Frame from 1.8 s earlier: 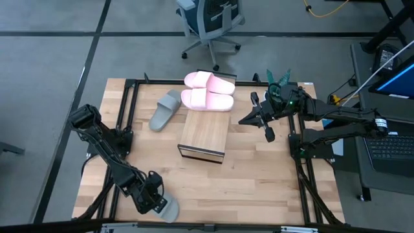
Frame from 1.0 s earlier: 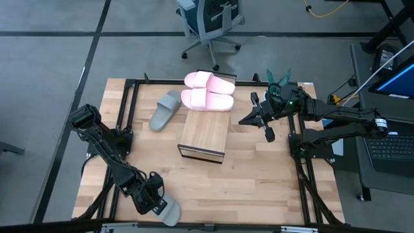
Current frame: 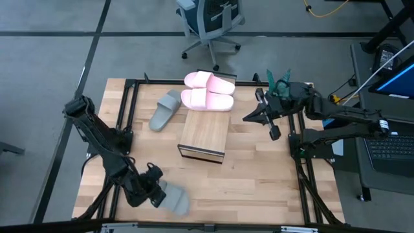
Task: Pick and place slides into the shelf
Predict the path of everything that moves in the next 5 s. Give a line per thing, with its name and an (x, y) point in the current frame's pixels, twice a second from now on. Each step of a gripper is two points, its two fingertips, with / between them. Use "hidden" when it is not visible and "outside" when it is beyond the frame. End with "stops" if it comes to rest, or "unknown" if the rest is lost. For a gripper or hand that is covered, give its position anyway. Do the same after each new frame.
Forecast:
gray slide sandal: (166, 196) (177, 178) (186, 161) (195, 147) (204, 133) (209, 126) (213, 123) (217, 121) (216, 117) (216, 117) (215, 121)
robot's left gripper: (165, 196)/(165, 196) (171, 179)/(171, 179) (184, 158)/(184, 158) (193, 137)/(193, 137) (198, 124)/(198, 124) (207, 124)/(207, 124) (207, 120)/(207, 120) (217, 120)/(217, 120) (216, 116)/(216, 116) (217, 116)/(217, 116) (219, 123)/(219, 123)
robot's right gripper: (243, 120)/(243, 120) (251, 122)/(250, 121) (256, 121)/(256, 121) (256, 125)/(256, 125) stops

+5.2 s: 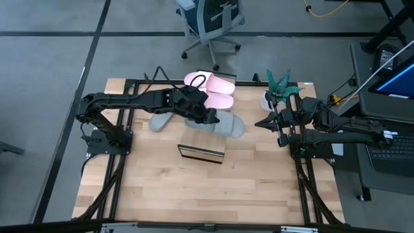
robot's left gripper: (218, 122)/(218, 122) (218, 125)/(218, 125) (214, 121)/(214, 121) (215, 129)/(215, 129) (215, 124)/(215, 124) (213, 120)/(213, 120) (210, 119)/(210, 119) (210, 118)/(210, 118) (211, 116)/(211, 116) stops

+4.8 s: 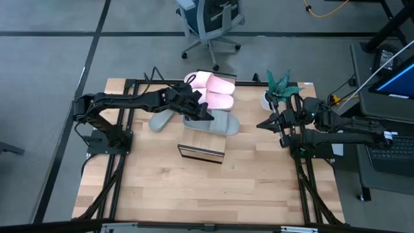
robot's left gripper: (214, 119)/(214, 119) (214, 117)/(214, 117) (215, 118)/(215, 118) (215, 116)/(215, 116) (215, 116)/(215, 116) (214, 115)/(216, 115) (213, 114)/(216, 114) (213, 115)/(216, 115) (208, 120)/(211, 121) (200, 115)/(203, 116) (186, 120)/(189, 121)

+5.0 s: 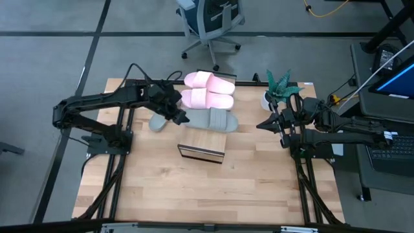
robot's left gripper: (186, 120)/(189, 121) (174, 121)/(175, 121) (177, 121)/(177, 121) (182, 120)/(182, 120) (180, 123)/(180, 123) (170, 119)/(170, 119) (168, 117)/(168, 117) (161, 104)/(161, 104) (163, 111)/(163, 111) (164, 109)/(164, 112) (164, 106)/(164, 110)
robot's right gripper: (257, 127)/(257, 127) (257, 126)/(257, 126) (257, 126)/(257, 126) (257, 126)/(257, 126) (257, 126)/(257, 126) (257, 126)/(257, 126) (257, 125)/(257, 125) (257, 120)/(257, 120) (252, 119)/(252, 119) stops

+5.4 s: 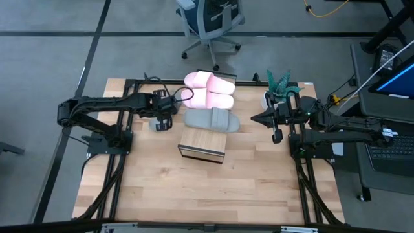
robot's left gripper: (167, 109)/(167, 112) (168, 108)/(168, 112) (167, 106)/(167, 112) (168, 108)/(168, 114) (162, 109)/(162, 115) (165, 104)/(165, 110) (167, 100)/(167, 106) (165, 102)/(166, 108) (167, 100)/(167, 106) (168, 101)/(169, 103) (167, 101)/(167, 101)

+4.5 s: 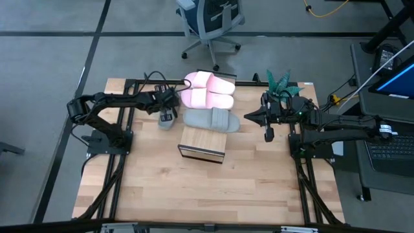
gray slide sandal: (169, 109) (168, 109) (167, 105) (165, 101) (169, 103) (181, 114) (191, 124) (199, 129) (208, 131) (210, 133) (209, 135)
robot's left gripper: (168, 101)/(169, 103) (167, 101)/(167, 101) (164, 98)/(164, 98) (158, 89)/(158, 89) (167, 91)/(167, 91) (181, 108)/(181, 108) (188, 119)/(188, 119) (197, 125)/(197, 125) (207, 125)/(207, 125) (209, 127)/(209, 127) (209, 131)/(209, 131)

